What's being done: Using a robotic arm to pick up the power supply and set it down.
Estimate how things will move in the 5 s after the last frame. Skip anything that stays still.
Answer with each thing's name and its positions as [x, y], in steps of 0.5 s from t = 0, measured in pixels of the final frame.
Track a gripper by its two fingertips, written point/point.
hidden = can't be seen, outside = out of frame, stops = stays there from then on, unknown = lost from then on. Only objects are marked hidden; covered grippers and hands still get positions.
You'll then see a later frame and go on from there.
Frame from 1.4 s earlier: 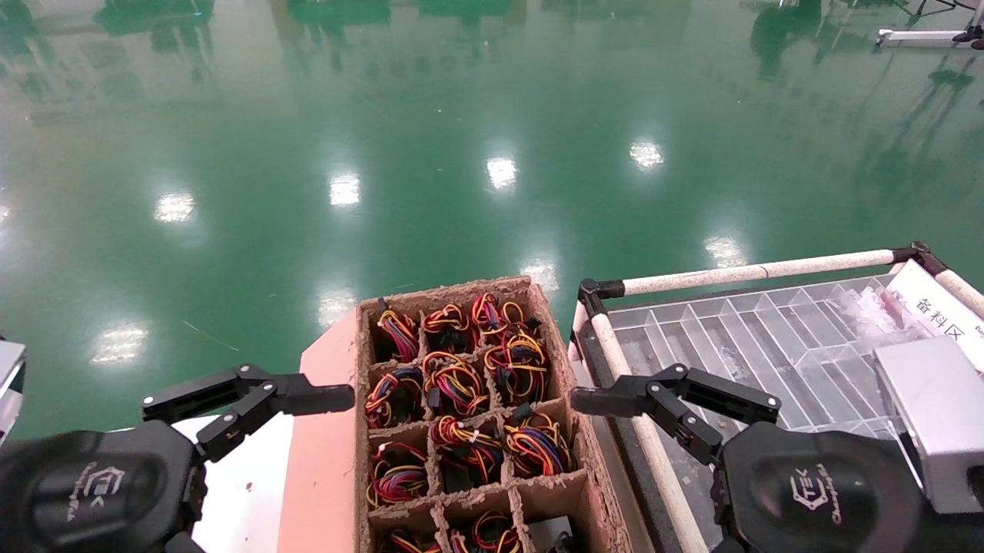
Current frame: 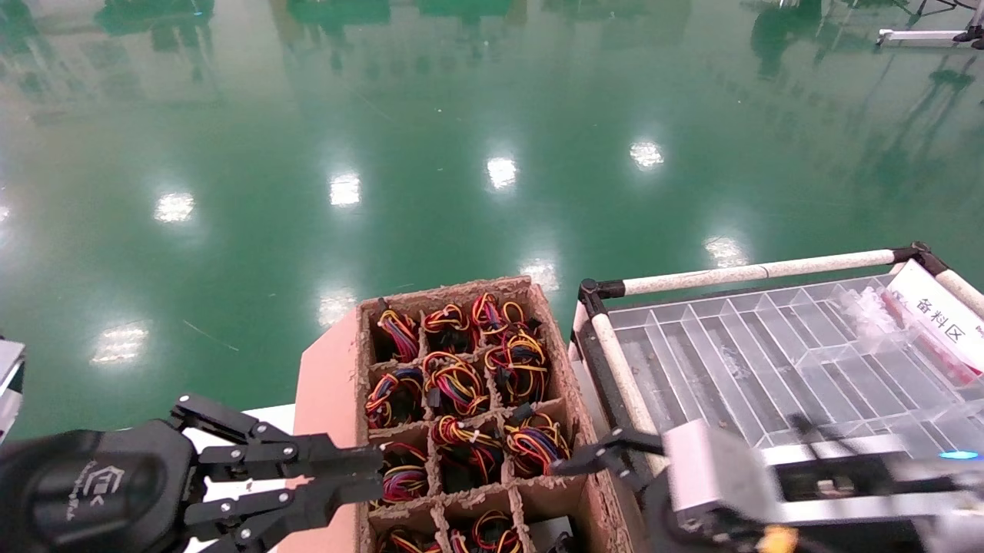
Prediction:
grey power supply with black cables: [555, 544] hidden hidden hidden hidden [554, 535] [550, 492] [547, 449] [581, 295] [663, 252] [669, 281]
left gripper: [380, 458]/[380, 485] [380, 455]/[381, 489] [380, 453]/[382, 492] [377, 439]/[381, 512] [365, 410]/[367, 549] [354, 398]/[349, 551] stops
right gripper: [552, 467]/[567, 551] [529, 495]/[556, 551] [507, 524]/[545, 551] [498, 547]/[534, 551] [521, 551]/[534, 551] [544, 524]/[551, 528] [549, 393]/[554, 403] [554, 263]/[557, 278] [608, 82]/[611, 96] [675, 82]/[678, 95] [681, 132]/[684, 143]

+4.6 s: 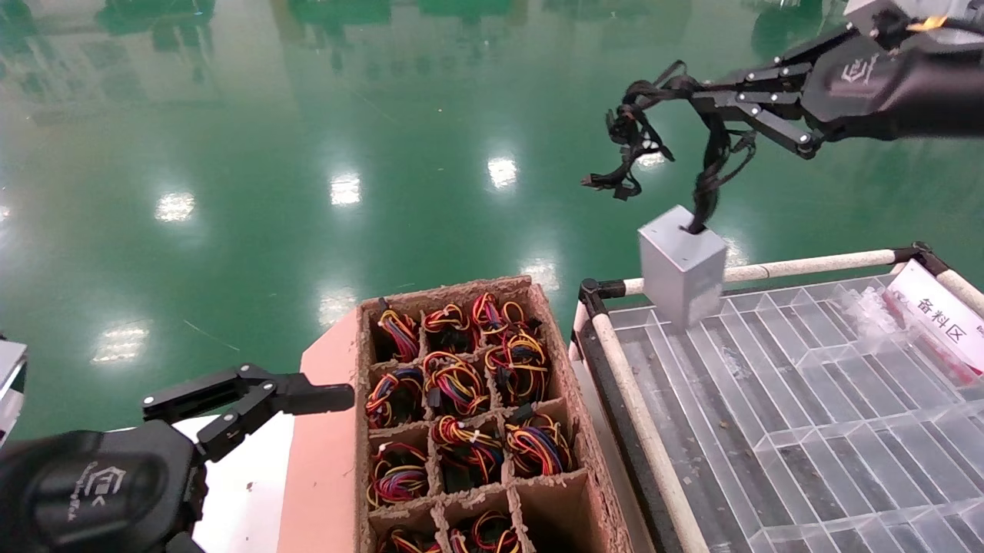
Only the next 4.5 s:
grey power supply with black cables: [681, 250] [666, 289] [639, 281] [644, 299] [647, 305] [653, 313] [653, 316] [646, 324] stops
right gripper: [689, 92]/[692, 104] [680, 141]/[683, 152] [658, 150]/[661, 161] [655, 168]/[658, 178] [666, 179]/[669, 190] [689, 193]/[686, 203] [696, 195]/[684, 207] [704, 190]/[669, 220] [669, 195]/[620, 247] [638, 226]/[590, 300]

